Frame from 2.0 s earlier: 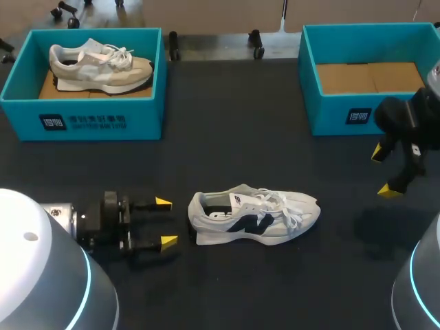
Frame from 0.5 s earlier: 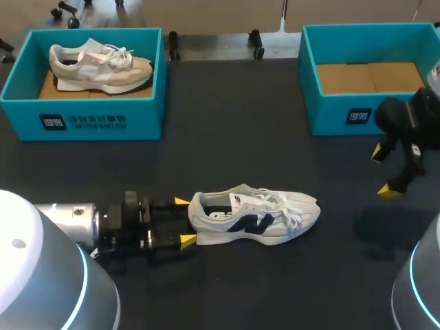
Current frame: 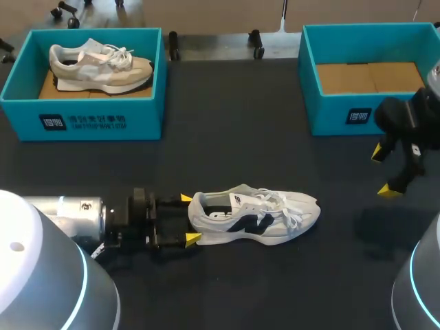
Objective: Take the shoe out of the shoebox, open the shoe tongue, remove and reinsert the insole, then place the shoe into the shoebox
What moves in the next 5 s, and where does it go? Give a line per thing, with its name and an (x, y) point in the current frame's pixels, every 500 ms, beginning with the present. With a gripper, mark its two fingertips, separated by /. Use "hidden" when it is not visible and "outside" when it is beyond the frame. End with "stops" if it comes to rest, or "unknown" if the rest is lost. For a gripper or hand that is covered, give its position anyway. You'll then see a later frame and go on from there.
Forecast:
robot's left gripper: (196, 205)/(200, 235) (202, 205)/(206, 234) (208, 208)/(211, 237) (210, 207)/(216, 236) (213, 208)/(221, 236) (216, 206)/(221, 233) (217, 202)/(217, 229) (217, 201)/(214, 228) stops
robot's right gripper: (382, 195)/(376, 163) (382, 195)/(376, 163) (382, 195)/(376, 163) (382, 195)/(376, 163) (382, 195)/(376, 163) (382, 195)/(376, 163) (382, 195)/(376, 163) (382, 195)/(376, 163) (382, 195)/(376, 163) (376, 196)/(377, 166) (358, 199)/(381, 174)

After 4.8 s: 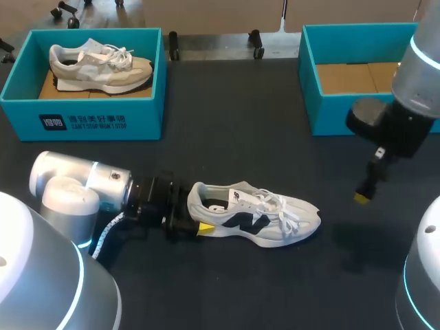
robot's right gripper: (361, 201)/(376, 173) (340, 196)/(374, 178) (296, 192)/(339, 182) (285, 193)/(327, 181) (274, 189)/(316, 175) (245, 195)/(287, 182) (238, 200)/(279, 184) (229, 199)/(269, 185) (223, 200)/(259, 186) (221, 200)/(257, 188) (220, 203)/(254, 192)

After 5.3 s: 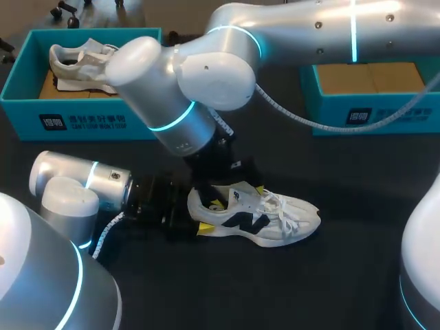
robot's right gripper: (226, 204)/(260, 194) (237, 204)/(272, 195) (248, 199)/(284, 192) (251, 200)/(279, 196) (256, 201)/(265, 199) (276, 195)/(277, 195) (298, 195)/(299, 195) (295, 205)/(300, 204) (289, 200)/(317, 197) (275, 184)/(306, 167) (261, 168)/(270, 154)

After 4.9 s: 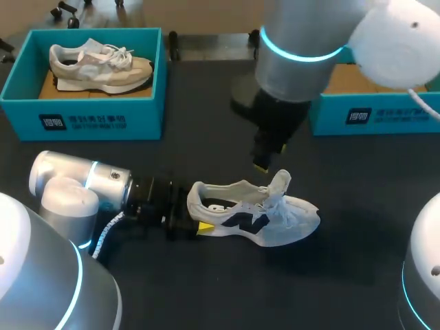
robot's right gripper: (264, 171)/(277, 154) (243, 162)/(243, 162) (238, 169)/(238, 169) (212, 186)/(212, 186) (205, 194)/(205, 194) (198, 199)/(198, 199) (211, 196)/(211, 196) (216, 194)/(216, 194) (223, 201)/(223, 201) (229, 206)/(229, 206) (242, 205)/(242, 205)

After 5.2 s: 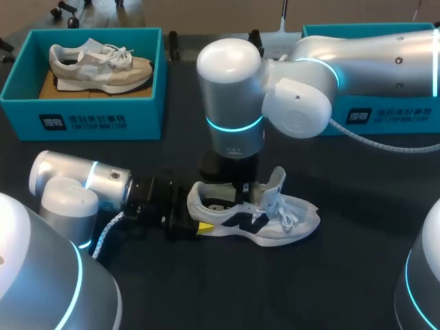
black insole: (250, 217) (250, 217) (250, 217) (249, 217) (249, 216) (248, 215) (246, 212) (245, 210) (240, 205) (237, 203) (236, 203)
robot's right gripper: (246, 204)/(246, 204) (248, 213)/(250, 203) (248, 221)/(249, 215) (247, 223)/(247, 221) (247, 217)/(247, 217) (251, 209)/(251, 209) (251, 202)/(251, 202) (251, 198)/(251, 198) (237, 195)/(234, 187) (238, 192)/(235, 179) (234, 196)/(232, 187)

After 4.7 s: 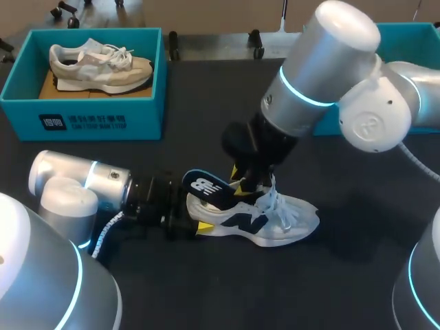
black insole: (236, 203) (236, 203) (236, 203) (236, 203) (236, 203) (236, 203) (234, 203) (226, 197) (212, 192) (208, 181) (204, 169)
robot's right gripper: (239, 194)/(236, 181) (231, 194)/(230, 190) (231, 191)/(231, 187) (232, 195)/(233, 173) (228, 194)/(231, 180) (226, 199)/(229, 187) (222, 196)/(222, 195) (214, 190)/(214, 189) (201, 189)/(201, 188) (186, 173)/(186, 172) (189, 167)/(189, 166)

